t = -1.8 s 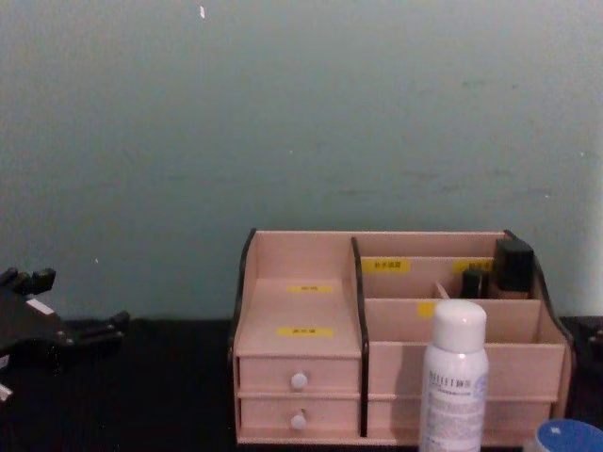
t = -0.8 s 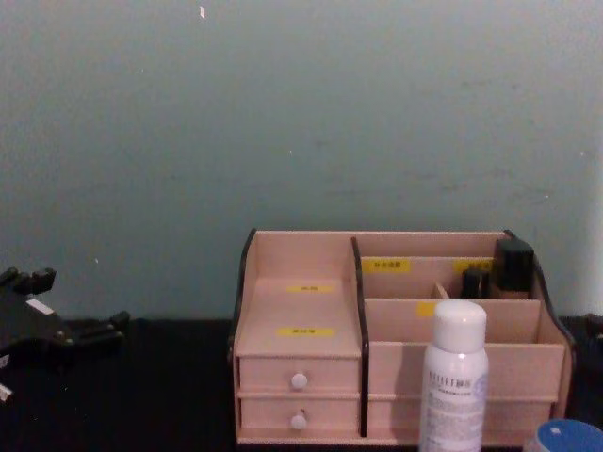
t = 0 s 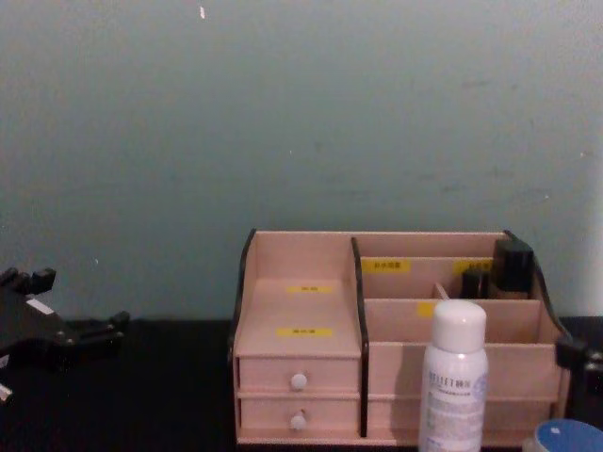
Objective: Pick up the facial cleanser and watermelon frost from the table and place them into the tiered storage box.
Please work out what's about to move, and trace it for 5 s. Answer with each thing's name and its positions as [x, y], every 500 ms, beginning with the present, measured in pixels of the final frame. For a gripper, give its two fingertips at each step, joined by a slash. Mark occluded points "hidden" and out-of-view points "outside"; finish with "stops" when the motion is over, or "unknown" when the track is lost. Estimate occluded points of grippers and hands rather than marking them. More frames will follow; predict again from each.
white spray bottle: [454, 401] [454, 401] [454, 401] [454, 401] [454, 401] [454, 401] [454, 401] [454, 401] [453, 395] [451, 336] [443, 254]
robot's right gripper: [561, 348]/outside [501, 387]/[551, 332] [468, 409]/[514, 358] [444, 413]/[491, 367] [427, 407]/[475, 363] [424, 405]/[472, 363] [428, 400]/[467, 365] [433, 394]/[462, 369] [432, 391]/[461, 365] [431, 338]/[458, 313] [425, 225]/[455, 209]

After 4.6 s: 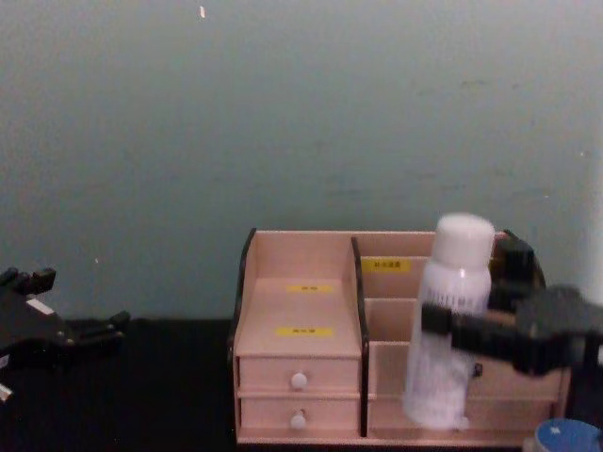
white spray bottle: [450, 322] [442, 237] [432, 211] [423, 207] [414, 223] [405, 238] [402, 251] [404, 261] [404, 264] stops
robot's right gripper: [430, 311]/[458, 288] [422, 216]/[454, 200] [420, 193]/[452, 179] [401, 199]/[434, 186] [385, 210]/[417, 197] [383, 232]/[415, 219] [383, 251]/[414, 238] [385, 257]/[416, 245] [385, 257]/[417, 244] [375, 261]/[428, 241] [377, 254]/[430, 233]

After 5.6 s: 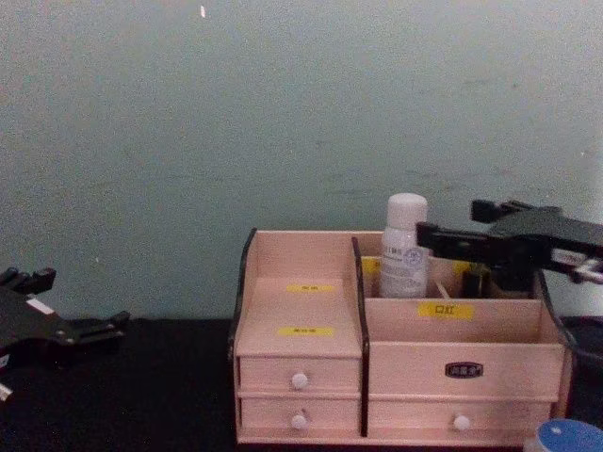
robot's right gripper: [426, 234]/[479, 209] [515, 277]/[566, 246] [563, 407]/outside [559, 437]/outside [553, 442]/outside outside outside/[601, 428] outside/[601, 432] outside/[600, 431] outside/[601, 430] outside/[592, 435]

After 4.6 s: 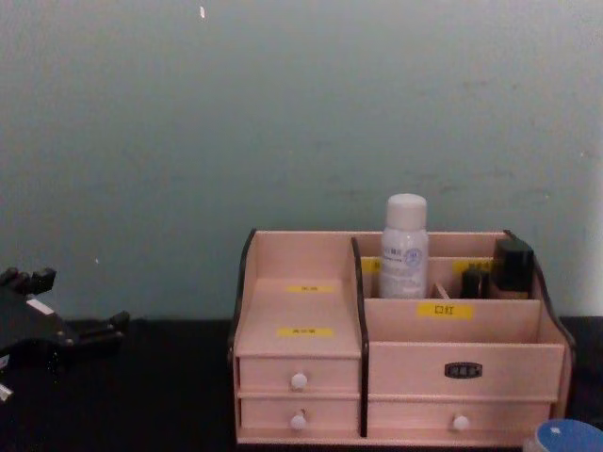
clear jar with blue lid: [567, 449] [566, 447] [565, 445] [551, 434] [485, 388] [419, 341] [363, 311] [325, 294] [310, 292] [308, 289] [306, 289]
robot's right gripper: outside/[600, 431] outside/[592, 434] outside/[592, 434] [550, 446]/[584, 418] [490, 382]/[520, 355] [399, 320]/[432, 295] [341, 294]/[374, 271] [308, 275]/[342, 254] [292, 275]/[327, 256] [289, 273]/[325, 257] [287, 274]/[322, 259]

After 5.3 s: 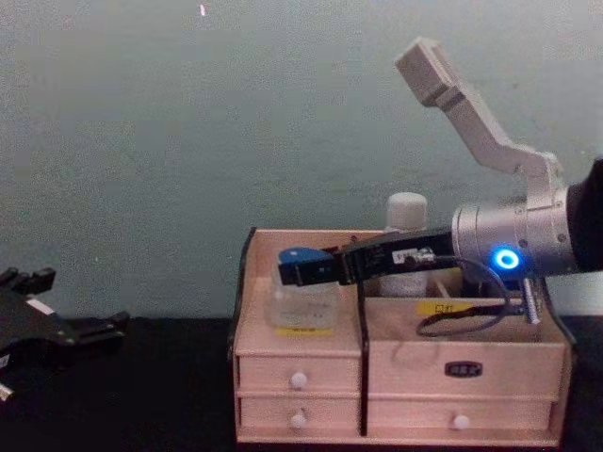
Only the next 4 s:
robot's right gripper: [287, 274]/[322, 259] [281, 277]/[329, 256] [285, 263]/[334, 242] [362, 248]/[406, 227] [543, 278]/[595, 254] outside outside stops

